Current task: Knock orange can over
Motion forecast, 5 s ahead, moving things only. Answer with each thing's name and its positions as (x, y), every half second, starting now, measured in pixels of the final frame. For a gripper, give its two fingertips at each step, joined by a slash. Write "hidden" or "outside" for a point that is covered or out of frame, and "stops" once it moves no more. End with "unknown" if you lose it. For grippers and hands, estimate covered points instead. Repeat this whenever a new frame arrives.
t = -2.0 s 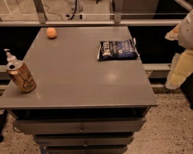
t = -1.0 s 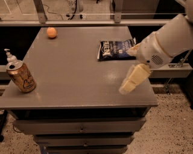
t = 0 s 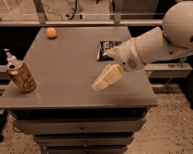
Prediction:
orange soda can: (21, 76) (21, 76) (21, 76) (21, 76) (21, 76) (21, 76) (23, 74) (27, 70) (34, 65) (52, 66) (70, 66)
robot gripper: (94, 88)/(106, 53) (74, 91)/(88, 57) (54, 92)/(69, 59) (35, 92)/(52, 58) (22, 90)/(39, 59) (14, 87)/(28, 64) (17, 82)/(27, 65) (22, 78)/(30, 62) (30, 74)/(37, 56) (49, 74)/(54, 58) (68, 74)/(72, 60)

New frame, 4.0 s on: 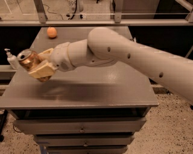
orange soda can: (34, 65) (52, 66) (70, 66) (84, 67) (86, 67) (86, 66) (85, 67) (84, 69) stops
robot gripper: (30, 74)/(37, 56) (49, 74)/(54, 58) (68, 74)/(72, 60) (83, 75)/(86, 62) (86, 75)/(87, 62) (86, 74)/(86, 61) (85, 77)/(86, 58) (84, 83)/(85, 53) (84, 85)/(87, 50) (89, 87)/(95, 50) (94, 90)/(103, 53)

